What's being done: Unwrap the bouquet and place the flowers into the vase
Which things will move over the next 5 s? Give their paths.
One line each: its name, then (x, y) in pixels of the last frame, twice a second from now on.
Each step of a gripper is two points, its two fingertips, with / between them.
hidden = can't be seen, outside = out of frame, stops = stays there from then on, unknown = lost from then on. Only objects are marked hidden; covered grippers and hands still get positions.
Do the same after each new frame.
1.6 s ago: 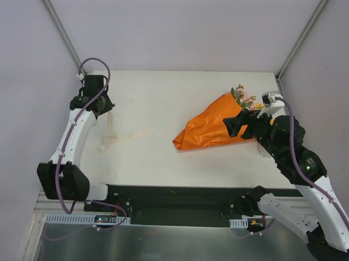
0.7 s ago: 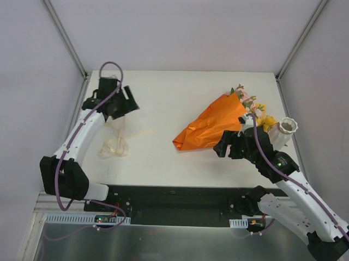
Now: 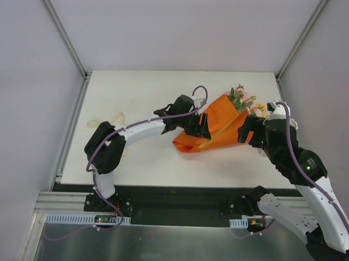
orange wrapping paper: (219, 126) (221, 132) (222, 139) (220, 135) (217, 130) (215, 126) (215, 129) (215, 130) (211, 131) (204, 132) (203, 132)
robot's left gripper: (202, 136)/(210, 137) (199, 152)/(207, 153) (195, 139)/(203, 138) (187, 131)/(198, 131) (173, 139)/(186, 141) (184, 127)/(200, 134) (184, 117)/(193, 122) (164, 119)/(180, 126) (126, 121)/(148, 126) (135, 122)/(157, 127) (171, 111)/(185, 114)
robot's right gripper: (240, 129)/(261, 131) (231, 132)/(250, 135) (218, 134)/(234, 137) (209, 123)/(226, 126) (192, 77)/(207, 79) (209, 85)/(226, 89) (227, 122)/(245, 127) (215, 125)/(231, 129) (167, 126)/(182, 124) (160, 152)/(174, 147) (211, 124)/(232, 123)

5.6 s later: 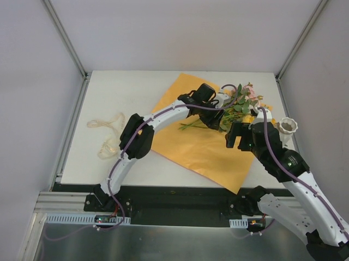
yellow flower stem: (233, 122) (233, 122) (233, 119) (232, 113) (222, 108) (212, 112) (211, 115) (270, 81) (296, 70) (321, 60) (317, 73)
robot's left gripper: (213, 123)/(218, 128) (211, 124)/(216, 129) (214, 128)/(215, 130) (217, 124)/(217, 125) (208, 116)/(209, 116) (198, 123)/(198, 123) (195, 130)/(196, 130) (186, 128)/(193, 133) (183, 129)/(190, 134) (183, 132)/(190, 136) (183, 132)/(190, 137)
robot's right gripper: (227, 135)/(248, 136) (232, 140)/(253, 141) (233, 141)/(254, 142) (231, 139)/(253, 141) (235, 120)/(252, 133) (214, 107)/(224, 122) (206, 114)/(210, 119) (249, 93)/(250, 94) (336, 72)/(338, 73) (322, 74)/(323, 74) (340, 68)/(342, 69)

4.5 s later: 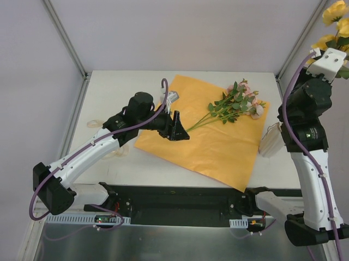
yellow flower stem: (323, 60) (316, 74) (309, 89) (303, 100) (297, 104) (289, 102) stops
pink rose stem: (222, 104) (222, 104) (222, 104) (222, 104) (222, 104) (222, 104) (222, 104) (222, 104) (222, 104) (220, 103) (216, 101)
robot's left gripper: (183, 132)/(190, 136) (183, 132)/(190, 137) (183, 133)/(190, 137) (184, 133)/(191, 138) (182, 135)/(191, 140) (180, 133)/(191, 138) (190, 122)/(197, 124) (197, 117)/(201, 119) (199, 122)/(202, 123) (204, 125)/(205, 126) (202, 122)/(210, 126)
robot's right gripper: (323, 74)/(324, 75) (340, 67)/(342, 68) (316, 91)/(319, 92) (301, 103)/(323, 117) (299, 109)/(328, 122) (237, 125)/(257, 115) (217, 138)/(232, 136) (221, 140)/(238, 137) (222, 140)/(239, 138) (222, 141)/(239, 139) (223, 141)/(240, 141)

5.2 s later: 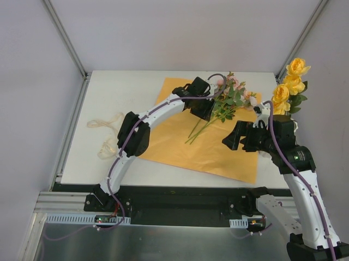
pink rose stem: (216, 101) (216, 101) (216, 101) (217, 101) (211, 91) (203, 115) (199, 121) (197, 122) (203, 103) (287, 94) (325, 75)
robot's left gripper: (203, 117)/(209, 120) (200, 114)/(204, 117) (200, 119)/(203, 120) (200, 120)/(201, 121) (195, 96)/(195, 97) (181, 122)/(182, 122) (175, 134)/(176, 134) (175, 134)/(175, 134) (164, 131)/(175, 136) (162, 132)/(174, 137) (161, 134)/(173, 139)
robot's right gripper: (223, 141)/(240, 141) (223, 140)/(240, 141) (223, 140)/(240, 141) (219, 139)/(235, 141) (215, 126)/(232, 134) (202, 114)/(217, 126) (192, 120)/(202, 133) (192, 126)/(193, 128) (194, 109)/(195, 109) (283, 101)/(283, 101) (323, 83)/(323, 83)

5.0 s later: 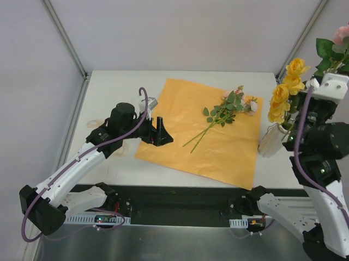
pink rose stem: (326, 73) (337, 68) (326, 79) (321, 89) (315, 100) (310, 107) (309, 111) stops
robot's left gripper: (161, 134)/(173, 139) (161, 135)/(173, 140) (163, 136)/(174, 141) (163, 136)/(174, 141) (163, 137)/(175, 142) (164, 137)/(175, 142) (165, 139)/(176, 143) (179, 139)/(185, 141) (197, 137)/(203, 139) (202, 136)/(205, 136) (206, 136)/(206, 136)
robot's right gripper: (323, 81)/(324, 81) (343, 77)/(344, 77) (331, 78)/(332, 78) (322, 94)/(322, 94) (310, 104)/(316, 106) (299, 112)/(323, 126) (278, 138)/(299, 152) (230, 152)/(245, 156) (229, 146)/(244, 151) (229, 147)/(244, 151) (223, 145)/(237, 151)

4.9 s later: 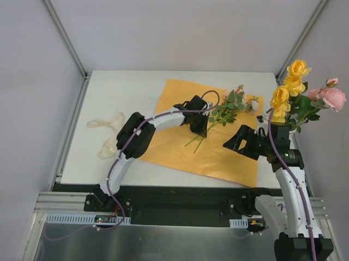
orange wrapping paper: (204, 132) (201, 135) (199, 138) stops
peach rose stem: (222, 114) (217, 115) (208, 125) (197, 137) (195, 139) (197, 131) (234, 114) (319, 94) (321, 86) (319, 79) (317, 73)
pale pink rose stem: (227, 117) (223, 121) (220, 128) stops
robot's left gripper: (206, 136)/(206, 136) (205, 124)/(206, 125) (188, 139)/(189, 139) (178, 151)/(178, 151) (177, 152)/(177, 152) (174, 155)/(181, 158) (170, 147)/(182, 155) stops
robot's right gripper: (224, 145)/(238, 151) (220, 136)/(233, 147) (216, 129)/(226, 141) (206, 127)/(213, 136) (204, 132)/(206, 135) (204, 127)/(204, 127) (217, 111)/(217, 111) (324, 94)/(324, 94) (312, 64)/(312, 64) (316, 73)/(316, 73) (327, 70)/(327, 70)

